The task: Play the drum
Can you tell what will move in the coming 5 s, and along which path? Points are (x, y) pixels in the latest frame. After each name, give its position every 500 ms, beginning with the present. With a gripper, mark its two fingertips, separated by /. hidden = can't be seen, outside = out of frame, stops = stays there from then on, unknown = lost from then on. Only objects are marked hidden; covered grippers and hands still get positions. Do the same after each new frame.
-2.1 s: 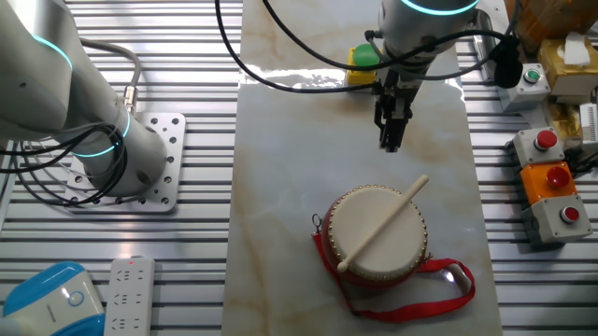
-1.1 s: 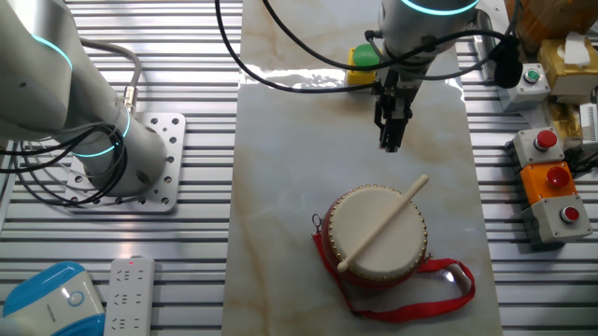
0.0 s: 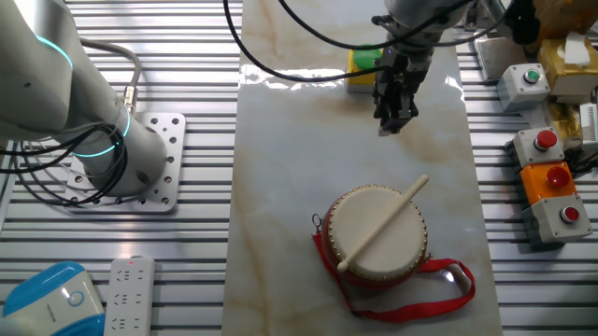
gripper: (380, 115)/(386, 133) (382, 124)/(382, 124) (382, 125)/(382, 125) (391, 151)/(391, 151) (402, 177)/(402, 177) (424, 181)/(424, 181) (433, 185)/(440, 189) (426, 182)/(447, 194) (423, 177)/(443, 188) (423, 183)/(442, 194) (426, 185)/(437, 191)

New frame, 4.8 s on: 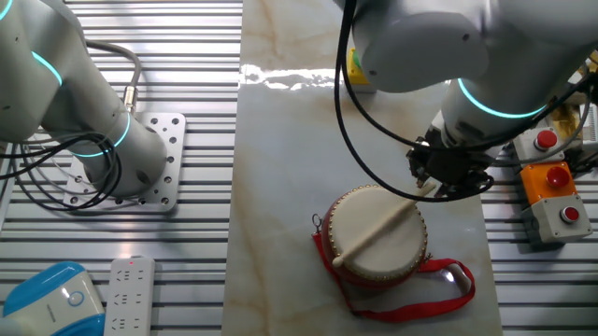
wooden drumstick: (385, 224) (397, 233) (399, 232) (406, 211) (415, 181) (416, 174) (417, 176) (417, 180) (418, 184) (422, 169) (426, 148)
gripper: (424, 183)/(439, 192) (427, 185)/(437, 191) (429, 185)/(435, 189) (436, 168)/(442, 172) (449, 130)/(455, 134) (447, 130)/(453, 134) (448, 127)/(454, 131) (448, 131)/(454, 134) (447, 149)/(452, 153) (458, 113)/(464, 117) (464, 103)/(470, 107)

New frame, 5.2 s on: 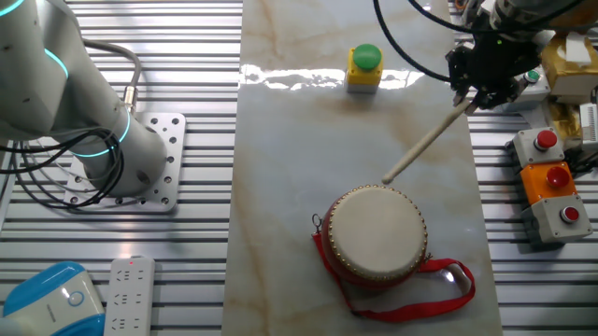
wooden drumstick: (428, 140) (410, 120) (395, 122) (380, 130) (384, 151) (392, 175) (396, 196) (388, 203) (382, 209) (377, 214) (373, 219)
gripper: (461, 104)/(467, 108) (456, 98)/(460, 103) (444, 101)/(447, 106) (428, 120)/(431, 126) (419, 130)/(423, 135) (422, 138)/(427, 142) (422, 156)/(427, 159) (416, 161)/(421, 164) (406, 168)/(411, 172) (403, 174)/(408, 178) (399, 176)/(404, 180)

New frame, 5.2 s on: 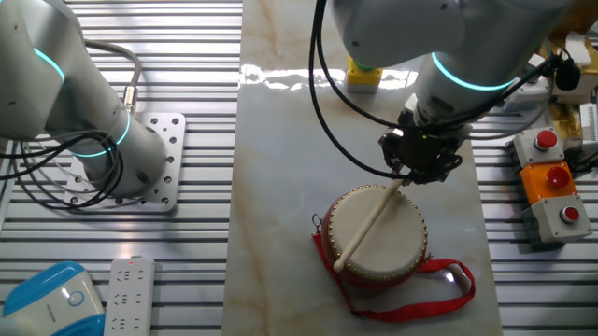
gripper: (399, 176)/(405, 180) (399, 176)/(405, 180) (399, 173)/(405, 177) (400, 171)/(406, 174) (399, 171)/(405, 174) (400, 171)/(406, 175) (400, 172)/(406, 176) (400, 172)/(406, 175) (398, 170)/(407, 176) (396, 168)/(409, 177) (390, 162)/(415, 177)

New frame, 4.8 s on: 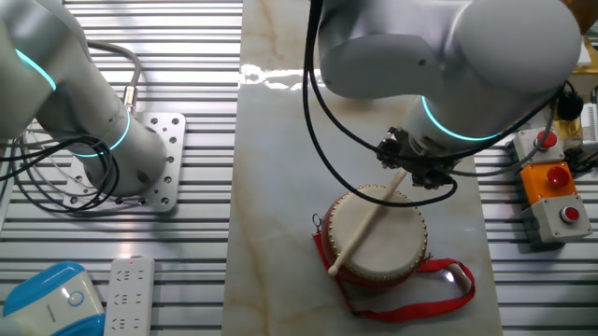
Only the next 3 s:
gripper: (392, 165)/(413, 179) (383, 150)/(423, 176) (383, 138)/(418, 169) (389, 137)/(407, 161) (395, 145)/(398, 152) (400, 145)/(400, 145) (402, 144)/(402, 144)

